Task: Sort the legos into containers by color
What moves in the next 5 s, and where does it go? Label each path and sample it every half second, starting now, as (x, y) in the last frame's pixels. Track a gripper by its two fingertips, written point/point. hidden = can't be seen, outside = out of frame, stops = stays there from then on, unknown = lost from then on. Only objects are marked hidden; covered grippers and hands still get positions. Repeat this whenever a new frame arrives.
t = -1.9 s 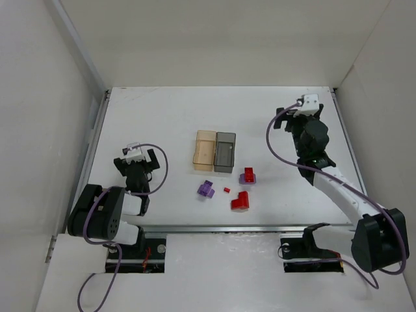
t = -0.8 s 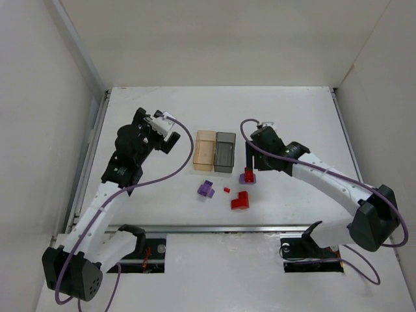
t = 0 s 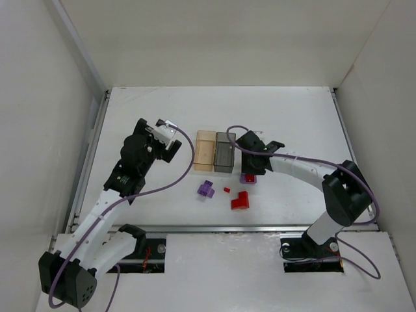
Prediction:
narrow red brick: (249, 174) (250, 172) (232, 162) (219, 154) (219, 150) (213, 135) (202, 152) stops
rounded purple brick with blue print: (248, 179) (248, 175) (226, 163) (211, 154) hidden hidden hidden (219, 145) (222, 158) hidden hidden
robot's left gripper: (149, 126)/(172, 141) (170, 133)/(186, 155) (205, 136)/(210, 164) (210, 145)/(212, 162) (207, 145)/(209, 153) (184, 151)/(188, 157) (184, 146)/(189, 152) (216, 143)/(219, 149) (220, 133)/(230, 153) (213, 158)/(217, 180) (206, 180)/(212, 194)
robot's right gripper: (246, 172)/(254, 172) (246, 168)/(254, 168) (220, 144)/(227, 143) (211, 148)/(218, 147) (214, 140)/(220, 140) (209, 130)/(215, 130) (199, 138)/(215, 139) (236, 112)/(253, 116) (243, 134)/(263, 137) (238, 154)/(258, 154) (235, 164)/(256, 164)

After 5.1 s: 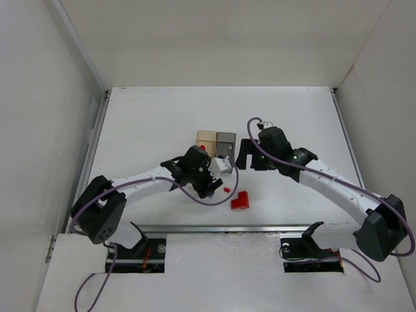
light purple brick: (208, 192) (205, 194) (214, 164) (224, 140) (229, 139) (230, 139) (234, 141) (235, 148) (223, 146) (226, 150) (226, 151)
purple studded brick: hidden hidden (213, 153) (219, 137) (223, 136) (222, 135) (213, 134) (209, 130) (206, 133) (221, 144) (224, 143)
robot's left gripper: (207, 180)/(213, 192) (208, 185)/(211, 191) (213, 159)/(216, 165) (224, 126)/(229, 129) (228, 127)/(232, 130) (227, 125)/(232, 129) (223, 124)/(228, 127) (214, 115)/(220, 117) (209, 120)/(215, 122) (225, 137)/(230, 140) (223, 137)/(238, 146)
robot's right gripper: (236, 163)/(257, 163) (238, 162)/(258, 163) (242, 157)/(261, 152) (233, 151)/(250, 134) (223, 149)/(235, 130) (223, 140)/(228, 131) (224, 141)/(230, 133) (231, 146)/(237, 141) (223, 142)/(234, 135) (244, 126)/(259, 121) (249, 134)/(269, 130)

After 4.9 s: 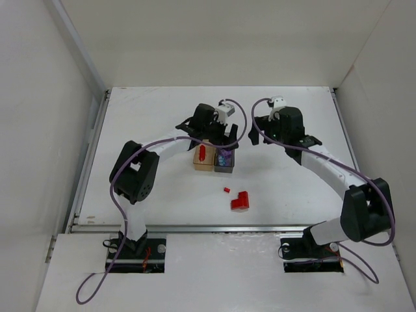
tiny red brick: (227, 190) (227, 190) hidden hidden hidden hidden (198, 160) hidden hidden hidden hidden
robot's left gripper: (223, 137)/(238, 146) (222, 128)/(231, 149) (230, 184)/(223, 196) (231, 188)/(226, 195) (229, 187)/(228, 189) (212, 136)/(213, 138) (201, 138)/(212, 149) (216, 154)/(219, 171) (224, 177)/(222, 194) stops
robot's right gripper: (249, 134)/(268, 130) (253, 141)/(273, 136) (249, 156)/(268, 149) (250, 159)/(269, 151) (250, 159)/(269, 152) (249, 159)/(269, 155) (244, 169)/(263, 165) (239, 188)/(257, 187) (238, 190)/(254, 192) (238, 192)/(249, 194) (240, 194)/(244, 195)

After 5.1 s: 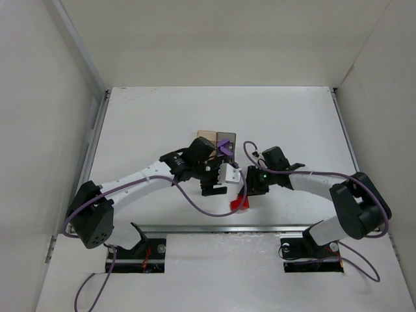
red rectangular brick: (244, 198) hidden hidden hidden (229, 138) (224, 138) (218, 139) (213, 142) (208, 145) (205, 147) (205, 147)
red curved brick: (239, 204) hidden hidden hidden (200, 144) (202, 149) (205, 155) stops
robot's left gripper: (224, 174)/(222, 193) (235, 172)/(229, 196) (233, 167)/(233, 178) (221, 156)/(224, 162) (199, 139)/(204, 142) (204, 147)/(209, 151) (194, 146)/(211, 156) (170, 128)/(193, 133) (134, 136)/(159, 131) (117, 140)/(140, 130) (119, 143)/(142, 133)
robot's right gripper: (240, 194)/(244, 194) (237, 163)/(241, 163) (235, 160)/(239, 161) (237, 153)/(241, 154) (230, 130)/(234, 131) (218, 133)/(222, 134) (215, 130)/(219, 131) (199, 137)/(213, 139) (237, 104)/(254, 109) (298, 109)/(317, 118) (298, 108)/(318, 116)

